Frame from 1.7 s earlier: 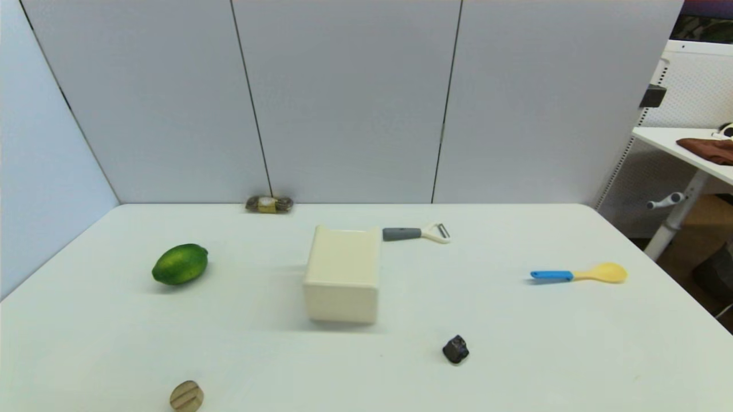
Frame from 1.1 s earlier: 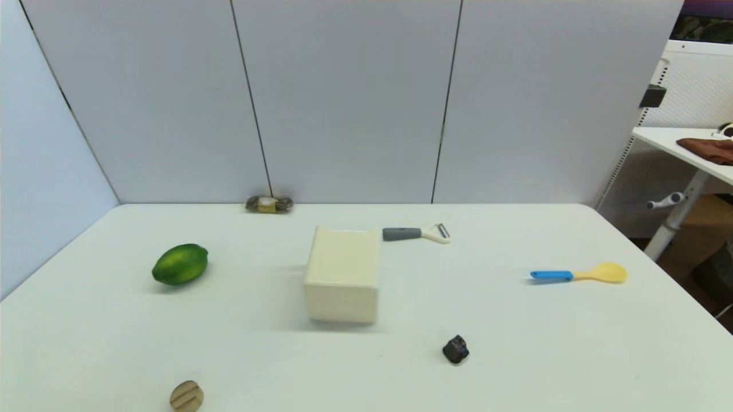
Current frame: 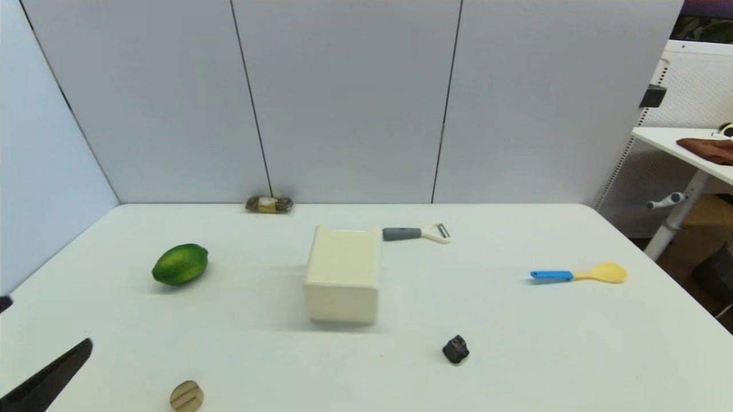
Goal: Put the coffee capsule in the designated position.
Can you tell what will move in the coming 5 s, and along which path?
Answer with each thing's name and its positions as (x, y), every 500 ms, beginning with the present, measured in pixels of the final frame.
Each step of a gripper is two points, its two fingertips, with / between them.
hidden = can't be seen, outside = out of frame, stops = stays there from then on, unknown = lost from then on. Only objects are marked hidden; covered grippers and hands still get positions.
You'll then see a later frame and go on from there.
black coffee capsule: (456, 350) (456, 350) (456, 350) (456, 350) (456, 350) (456, 350) (456, 350) (456, 350) (456, 350) (458, 351) (461, 332)
robot's left gripper: (19, 295)/(101, 332) (232, 214)/(280, 281) (369, 237)/(414, 304) (414, 262)/(455, 323) (421, 284)/(459, 344) (430, 299)/(467, 362) (437, 310)/(474, 375) (437, 315)/(474, 380) (443, 323)/(469, 367) (456, 338)/(460, 345) (459, 328)/(464, 336)

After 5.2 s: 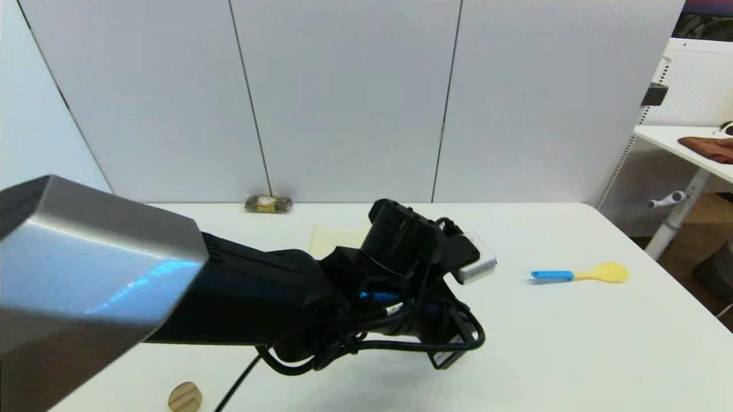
black coffee capsule: (463, 323) (378, 210) (282, 220) (267, 264) (271, 275) (276, 290) stops
robot's left gripper: (461, 307)/(466, 314) (374, 195)/(379, 200) (273, 207)/(279, 210) (268, 261)/(273, 264) (272, 271)/(277, 274) (268, 268)/(287, 280) (256, 253)/(288, 274) (189, 256)/(234, 287) (36, 325)/(117, 350) outside outside

